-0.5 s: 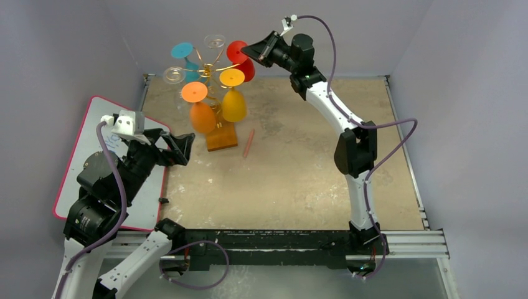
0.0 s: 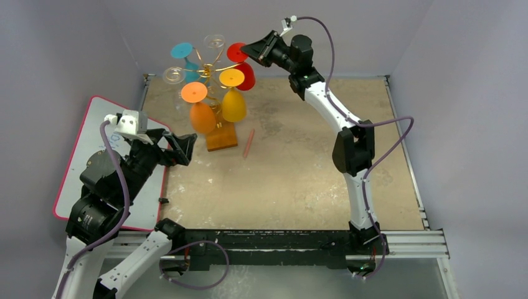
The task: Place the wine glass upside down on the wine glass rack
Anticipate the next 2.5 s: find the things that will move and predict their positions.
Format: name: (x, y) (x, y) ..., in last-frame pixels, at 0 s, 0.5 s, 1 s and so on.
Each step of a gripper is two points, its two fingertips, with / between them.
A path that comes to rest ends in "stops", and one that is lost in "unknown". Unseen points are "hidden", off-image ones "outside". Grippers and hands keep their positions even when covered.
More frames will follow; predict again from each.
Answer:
robot's left gripper: (165, 128)/(195, 133) (167, 126)/(198, 132) (169, 125)/(199, 131) (166, 121)/(197, 121) (151, 114)/(182, 105) (162, 119)/(190, 110)
robot's right gripper: (241, 49)/(243, 50) (240, 49)/(241, 51) (237, 46)/(242, 52) (243, 45)/(253, 54) (278, 65)/(298, 63) (303, 106)/(325, 103)

